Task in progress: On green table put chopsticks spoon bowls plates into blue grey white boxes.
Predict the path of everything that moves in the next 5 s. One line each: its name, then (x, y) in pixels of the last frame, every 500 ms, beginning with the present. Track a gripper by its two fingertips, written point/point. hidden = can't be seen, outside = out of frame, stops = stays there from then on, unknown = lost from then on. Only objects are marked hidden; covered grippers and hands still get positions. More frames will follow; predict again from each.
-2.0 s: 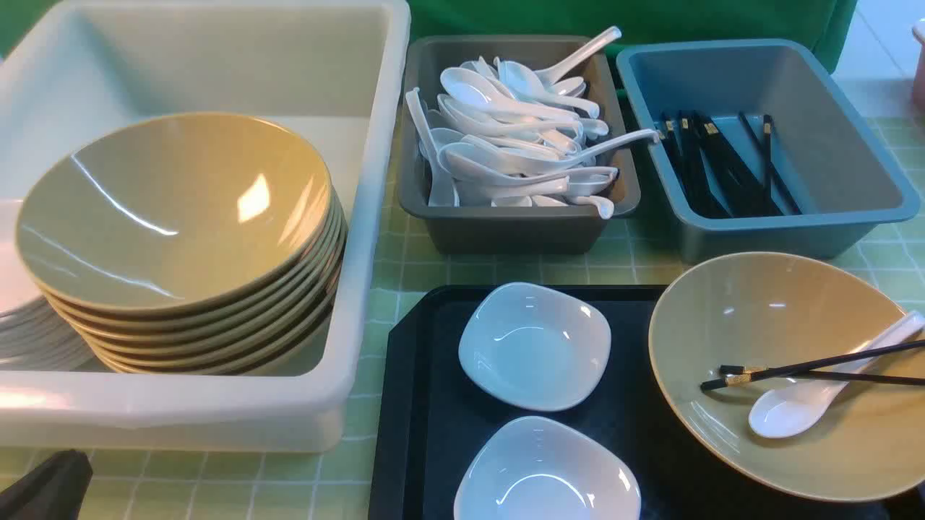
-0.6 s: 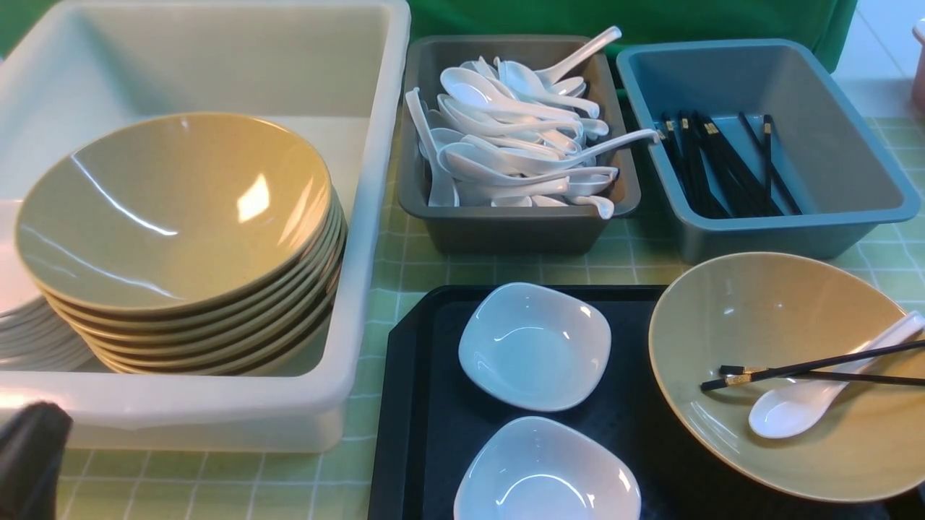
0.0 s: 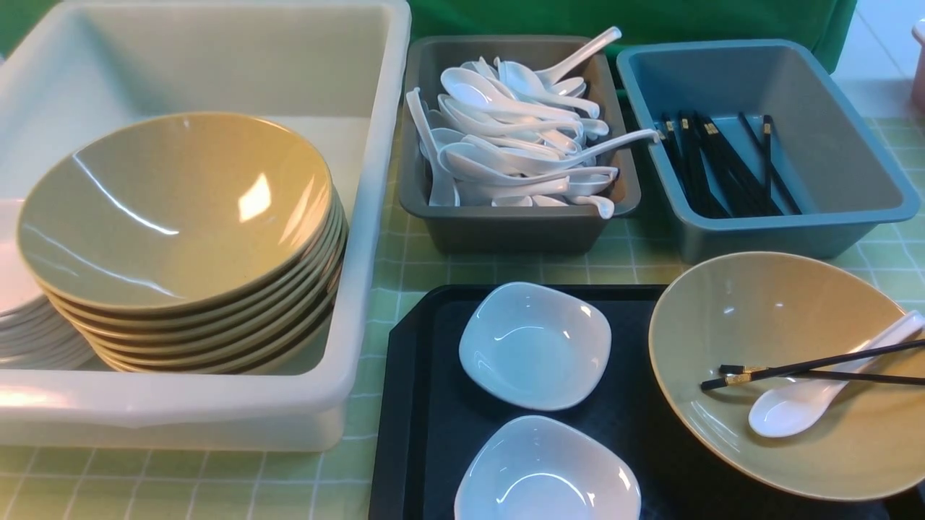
black chopstick with gold band: (821, 363) (821, 363) (821, 363) (820, 362) (809, 345) (772, 259) (761, 152) (737, 132) (713, 163) stops
black chopstick with gold band: (832, 376) (832, 376) (832, 376) (832, 373) (824, 347) (785, 262) (766, 157) (744, 136) (731, 163) (743, 163) (743, 163)
robot's left gripper: outside (55, 114)/(55, 114) (376, 334)/(377, 334) (389, 344)/(389, 345) (391, 360)/(391, 360) (388, 341)/(388, 341) (382, 288)/(382, 288) (401, 290)/(401, 290) (372, 269)/(372, 269) (339, 319)/(339, 319) (328, 354)/(328, 354)
robot's right gripper: outside outside (808, 328)/(814, 296) (795, 372)/(795, 335) (811, 366)/(811, 359) (740, 228)/(742, 221) (737, 55)/(743, 55) (733, 91)/(740, 92) (767, 62)/(793, 47) (815, 343)/(808, 294) (876, 381)/(852, 326)

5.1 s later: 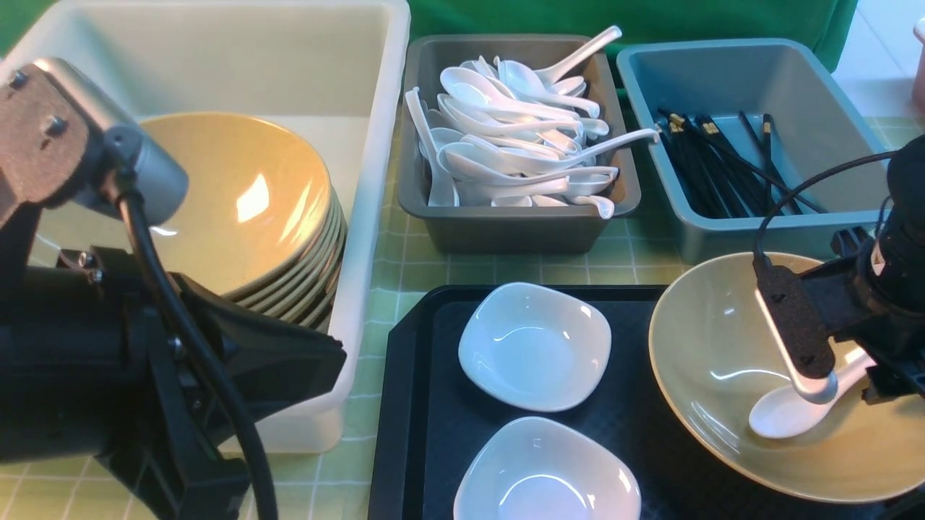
white soup spoon: (827, 387) (821, 383) (653, 185) (532, 88) (491, 104) (490, 105) (489, 107) (488, 107) hidden hidden hidden
large tan bowl: (802, 377) (802, 377) (802, 377) (802, 377) (802, 377) (802, 377) (802, 377) (802, 377) (765, 355) (475, 122) (305, 104)
robot's left gripper: (326, 359)/(326, 360) (331, 361)/(331, 361) (338, 279)/(339, 279) (350, 283)/(351, 283) (350, 284)/(350, 284) (368, 314)/(368, 314) (504, 313)/(511, 314) (643, 332)/(692, 340) (656, 327)/(658, 327) (388, 53)/(390, 52) (63, 220)/(65, 219)
robot's right gripper: (870, 378)/(846, 324) (842, 384)/(833, 366) (691, 215)/(695, 199) (531, 39)/(544, 35) (528, 61)/(555, 49) outside outside outside outside (802, 138)/(806, 133) (687, 162)/(691, 158)

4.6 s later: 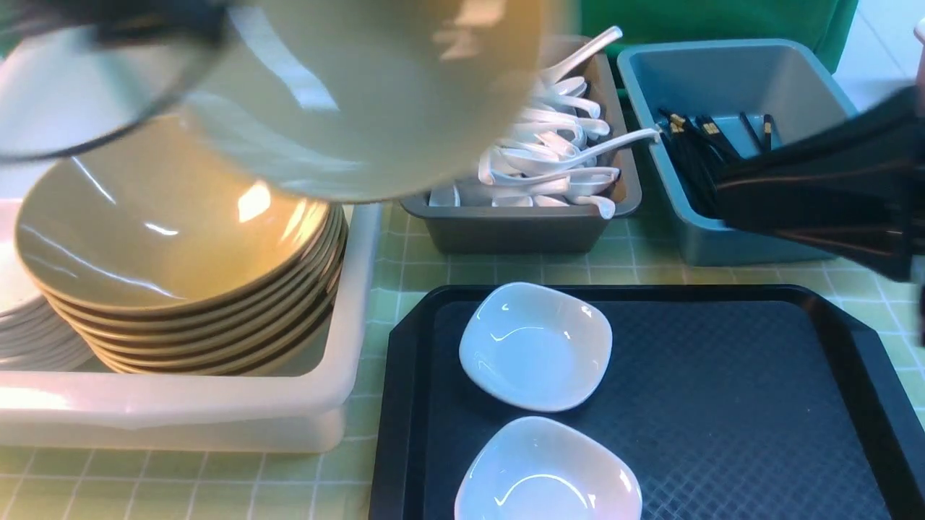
large tan bowl: (361, 65) (285, 118) (208, 171) (168, 199) stops
small white dish: (535, 347) (535, 347) (535, 347) (535, 347) (535, 347) (547, 339) (549, 315) (388, 94) (206, 167) (24, 239) (0, 248)
robot's left gripper: (196, 50)/(199, 49) (58, 220)/(60, 218) outside/(5, 156) (354, 170)/(430, 182) (478, 277)/(536, 299) (461, 327)/(503, 345) (516, 285)/(518, 286) (271, 56)/(273, 56) outside outside outside
robot's right gripper: (734, 142)/(737, 137) (686, 166)/(689, 161) (682, 194)/(686, 187) (750, 158)/(755, 147) (755, 177)/(761, 164) (755, 180)/(760, 167) (754, 187)/(760, 171) (707, 26)/(714, 6) (327, 143)/(338, 120) (330, 224)/(340, 200) (348, 239)/(358, 213)

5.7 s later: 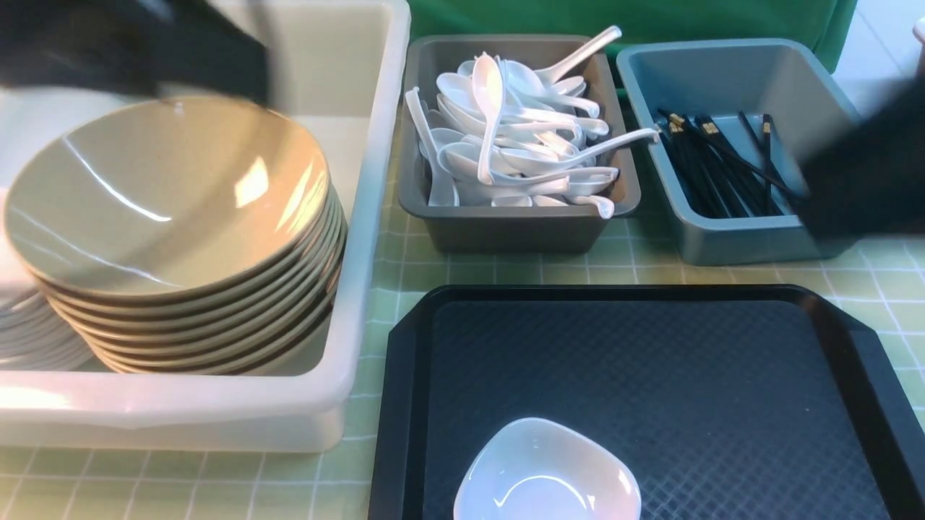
small white dish: (546, 491) (546, 491) (546, 491) (544, 364) (346, 294) (99, 247) (0, 233) (0, 240) stops
robot's left gripper: (146, 74)/(237, 74) (451, 368)/(505, 406) (485, 453)/(527, 475) (505, 397)/(507, 398) outside outside outside outside (276, 198)/(287, 198) (124, 423)/(125, 423) (53, 423)/(53, 423)
robot's right gripper: (784, 111)/(794, 83) (904, 361)/(909, 320) (910, 377)/(914, 333) (906, 368)/(912, 322) (693, 233)/(697, 206) (446, 299)/(446, 294) (448, 294)/(448, 289) (529, 207)/(531, 201) (837, 121)/(847, 116) outside outside

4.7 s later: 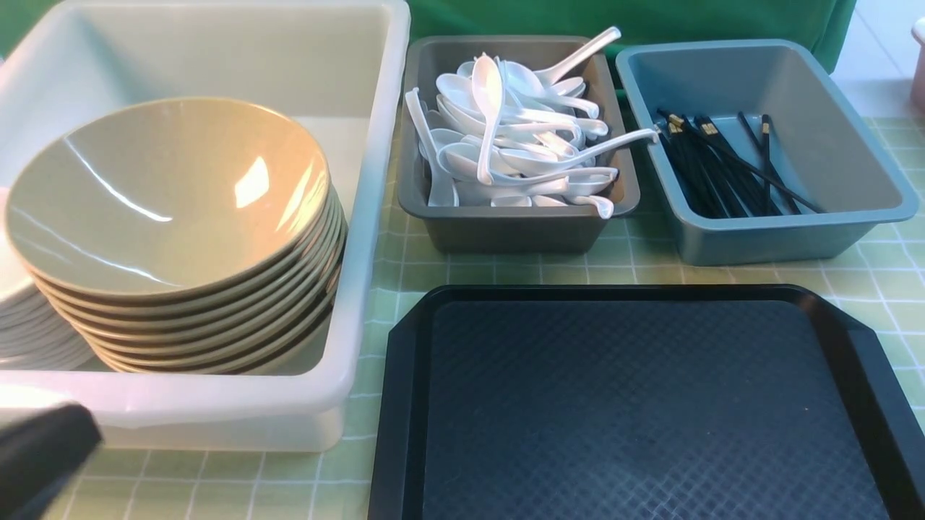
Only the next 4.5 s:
robot's left gripper: (88, 435)/(89, 435) (94, 447)/(94, 447) (98, 502)/(98, 502) (75, 477)/(76, 477) stops

